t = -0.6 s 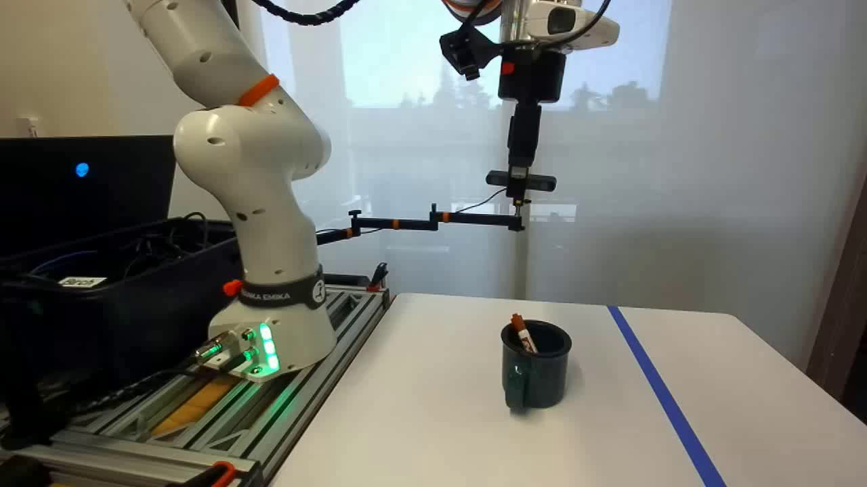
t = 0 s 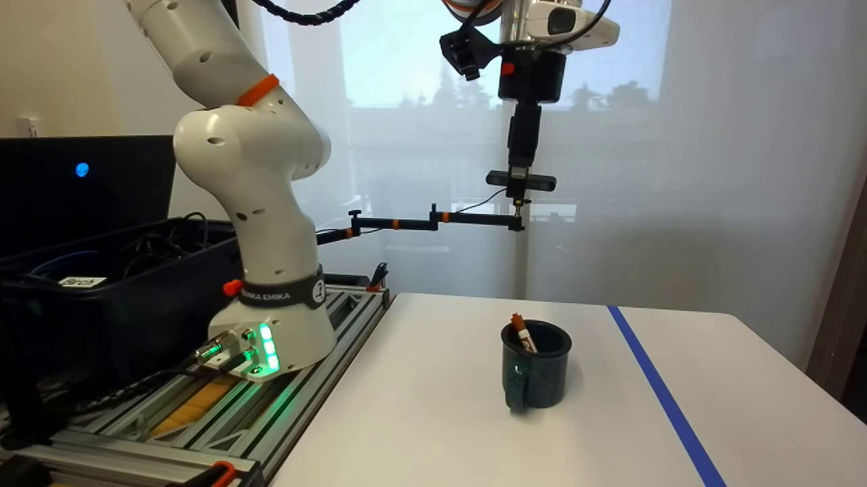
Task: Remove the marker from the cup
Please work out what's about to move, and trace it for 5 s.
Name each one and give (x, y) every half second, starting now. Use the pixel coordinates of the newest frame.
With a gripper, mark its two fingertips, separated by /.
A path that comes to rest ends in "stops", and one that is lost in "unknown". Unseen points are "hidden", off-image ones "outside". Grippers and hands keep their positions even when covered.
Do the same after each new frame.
gripper: (515, 199)/(513, 189) (510, 217)/(514, 201) (513, 265)/(534, 233) (512, 276)/(534, 243) (504, 293)/(529, 261) (511, 302)/(540, 269) (520, 307)/(541, 285) (514, 320)/(533, 301) (511, 330)/(529, 314) stops

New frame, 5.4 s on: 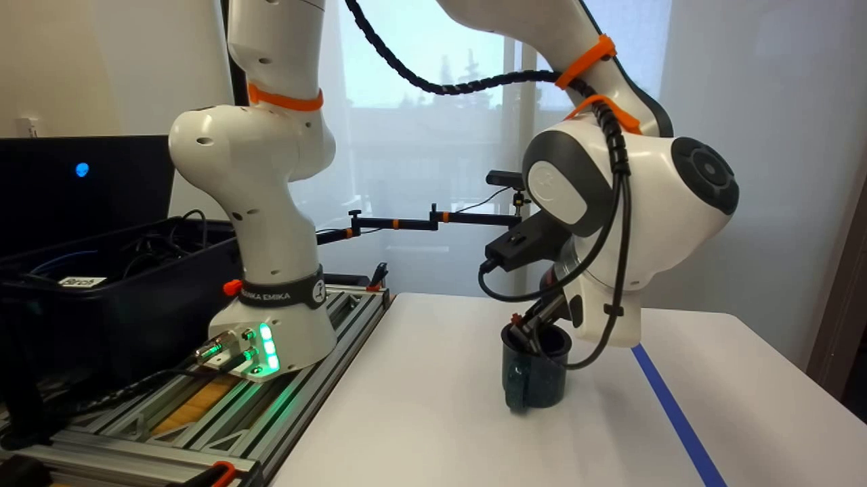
marker with brown cap: (534, 352) (536, 350) (543, 330) (549, 309) (551, 304) (535, 346) (515, 392) (501, 425) (496, 430) (492, 433) (488, 436)
gripper: (515, 338)/(531, 324) (519, 338)/(528, 330) (520, 327)/(527, 321) (526, 290)/(533, 284) (533, 288)/(542, 282) (515, 330)/(526, 324) (495, 371)/(507, 366) (482, 400)/(493, 396) (470, 411)/(480, 407) (475, 407)/(491, 398) (474, 373)/(517, 349)

